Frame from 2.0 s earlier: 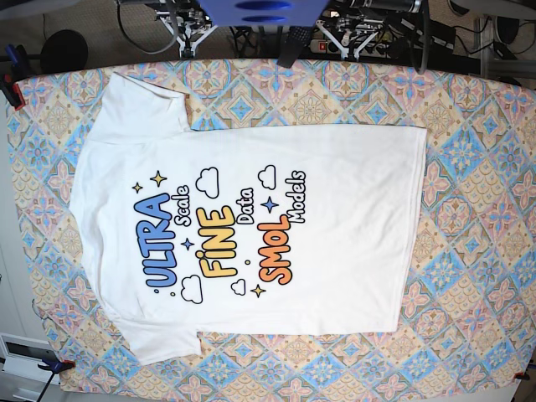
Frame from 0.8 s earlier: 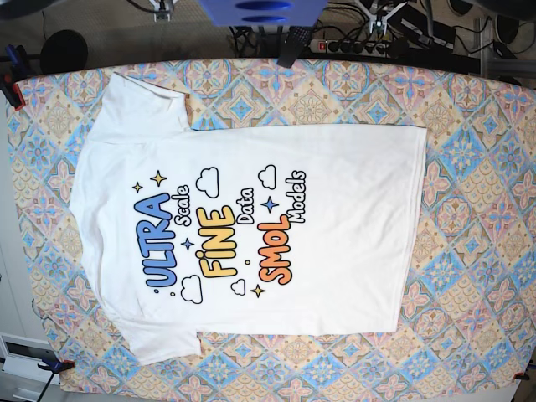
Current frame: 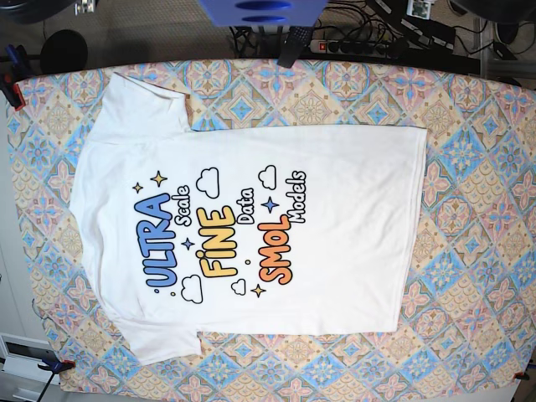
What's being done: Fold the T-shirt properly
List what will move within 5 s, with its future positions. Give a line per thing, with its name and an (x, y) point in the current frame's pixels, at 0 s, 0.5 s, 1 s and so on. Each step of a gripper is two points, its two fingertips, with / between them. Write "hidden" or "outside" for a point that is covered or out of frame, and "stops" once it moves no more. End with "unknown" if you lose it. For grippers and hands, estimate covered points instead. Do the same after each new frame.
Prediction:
white printed T-shirt: (238, 223) (238, 223) (238, 223) (238, 223) (238, 223) (238, 223) (238, 223) (238, 223) (238, 223) (239, 216) (241, 202)
robot's left gripper: (408, 13)/(407, 13) (421, 75)/(409, 75) (418, 110)/(404, 119) (415, 127)/(404, 139) (398, 140)/(395, 144) (397, 136)/(397, 136) (398, 136)/(397, 136) (397, 136)/(397, 136) (397, 136)/(397, 136) (397, 132)/(397, 132) (405, 112)/(404, 113)
robot's right gripper: outside/(97, 0) (118, 52)/(118, 52) (152, 73)/(139, 75) (142, 77)/(130, 77) (133, 80)/(121, 79) (109, 112)/(99, 108) (129, 97)/(111, 91) (125, 102)/(109, 93) (126, 94)/(111, 85) (136, 84)/(130, 82) (124, 68)/(123, 67)

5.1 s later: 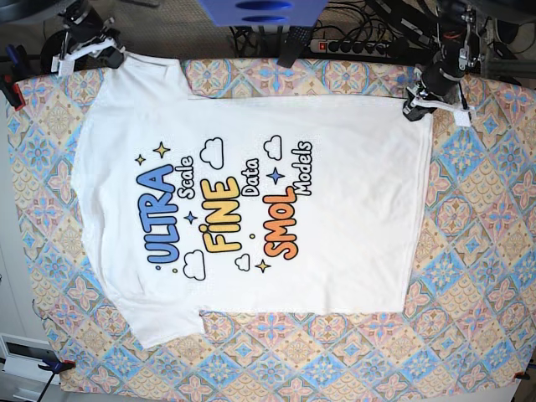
white printed T-shirt: (241, 199) (246, 177) (253, 172) (254, 195) (255, 209) (255, 210) (255, 210) (255, 210) (255, 210) (255, 210) (254, 204)
robot's left gripper: (407, 107)/(406, 107) (408, 73)/(408, 73) (427, 85)/(426, 85) (430, 149)/(429, 150) (430, 180)/(430, 181) (427, 184)/(422, 189) (439, 141)/(429, 150) (429, 136)/(421, 146) (415, 146)/(414, 147) stops
robot's right gripper: (126, 57)/(125, 56) (122, 40)/(121, 39) (121, 39)/(120, 39) (116, 121)/(115, 121) (121, 160)/(120, 160) (152, 189)/(146, 188) (129, 147)/(114, 145) (126, 129)/(112, 128) (125, 106)/(112, 100) (128, 127)/(117, 119) (123, 128)/(122, 126)

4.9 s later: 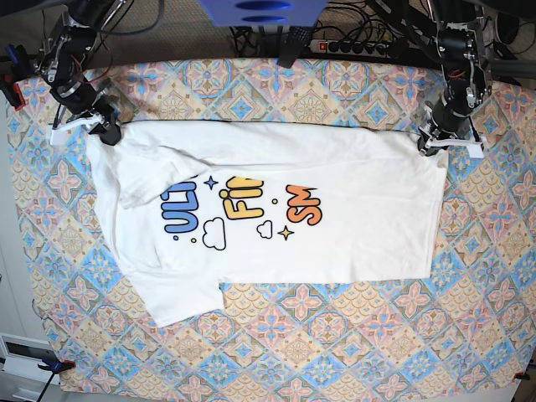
white printed T-shirt: (255, 210) (250, 178) (250, 154) stops
robot's left gripper: (415, 144)/(414, 145) (422, 120)/(421, 121) (425, 93)/(424, 94) (430, 86)/(411, 98) (471, 140)/(453, 156) (455, 194)/(434, 208) (432, 210)/(408, 220) (411, 217)/(410, 217) (412, 205)/(411, 206) (424, 198)/(423, 198) (424, 198)/(423, 198)
robot's right gripper: (125, 133)/(120, 128) (113, 95)/(112, 94) (110, 74)/(109, 73) (95, 73)/(83, 66) (74, 82)/(61, 75) (94, 136)/(78, 132) (100, 177)/(82, 174) (105, 175)/(88, 172) (112, 203)/(94, 204) (120, 204)/(103, 206) (121, 210)/(115, 211)

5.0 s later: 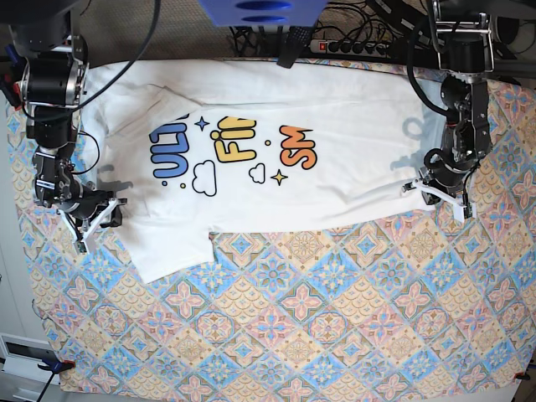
white printed T-shirt: (248, 152) (249, 139) (250, 127) (251, 116) (250, 111) (250, 111) (250, 111) (250, 111) (251, 111) (252, 109) (254, 108)
robot's left gripper: (424, 198)/(423, 198) (428, 208)/(427, 208) (442, 180)/(441, 180) (449, 144)/(447, 144) (441, 124)/(439, 124) (450, 122)/(428, 127) (447, 127)/(425, 133) (446, 127)/(424, 133) (446, 131)/(425, 137) (446, 133)/(424, 139) (447, 137)/(425, 144)
robot's right gripper: (121, 210)/(115, 211) (109, 207)/(107, 208) (91, 193)/(89, 193) (94, 148)/(92, 149) (97, 126)/(94, 127) (68, 126)/(52, 132) (104, 180)/(88, 188) (129, 164)/(115, 170) (141, 165)/(128, 171) (135, 155)/(134, 156) (110, 131)/(109, 132)

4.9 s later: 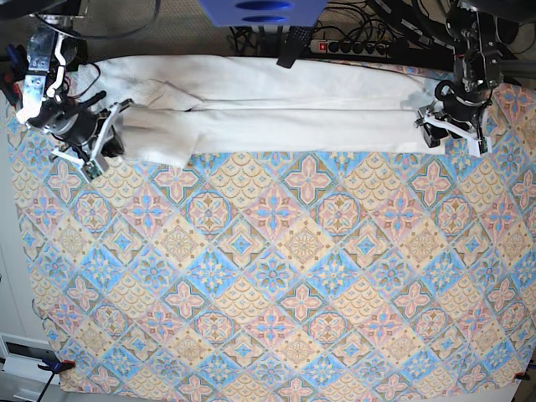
white printed T-shirt: (254, 108) (256, 107) (257, 106) (269, 109) (288, 113) (308, 117) (294, 117) (286, 116) (281, 116) stops
robot's left gripper: (447, 137)/(425, 143) (453, 140)/(431, 145) (464, 131)/(441, 133) (439, 120)/(409, 116) (416, 122)/(413, 122) (479, 150)/(476, 151) (430, 148)/(427, 148) (373, 140)/(370, 140) (375, 148)/(352, 147) (430, 153)/(409, 153) (429, 152)/(408, 153)
robot's right gripper: (115, 141)/(114, 142) (116, 103)/(110, 107) (95, 100)/(78, 107) (94, 103)/(77, 110) (94, 106)/(76, 113) (94, 106)/(76, 113) (93, 105)/(75, 113) (92, 106)/(74, 113) (93, 104)/(75, 111) (123, 109)/(103, 117) (146, 101)/(122, 109)

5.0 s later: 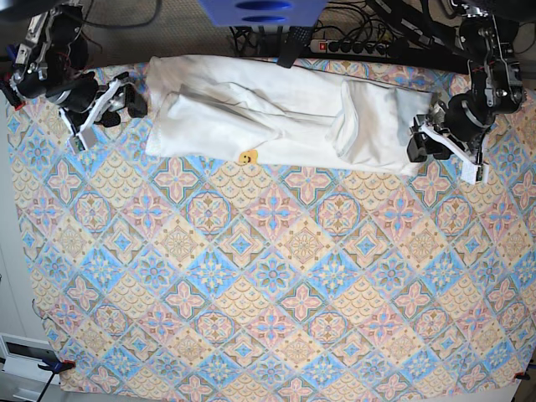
white printed T-shirt: (281, 116) (281, 116) (273, 119) (232, 134) (204, 145) (212, 144) (236, 139) (243, 139) (248, 140) stops
robot's left gripper: (429, 152)/(408, 153) (429, 151)/(408, 152) (429, 151)/(408, 152) (432, 157)/(410, 158) (430, 144)/(410, 146) (357, 136)/(354, 136) (308, 159)/(306, 159) (304, 161)/(302, 161) (302, 161)/(301, 161) (349, 141)/(347, 141) (355, 123)/(353, 122)
robot's right gripper: (146, 101)/(122, 109) (181, 98)/(157, 105) (202, 90)/(182, 96) (144, 127)/(141, 127) (86, 150)/(83, 151) (142, 158)/(140, 161) (195, 126)/(192, 129) (245, 117)/(242, 123) (269, 122)/(262, 144) (219, 155)/(205, 174) (217, 151)/(211, 159)

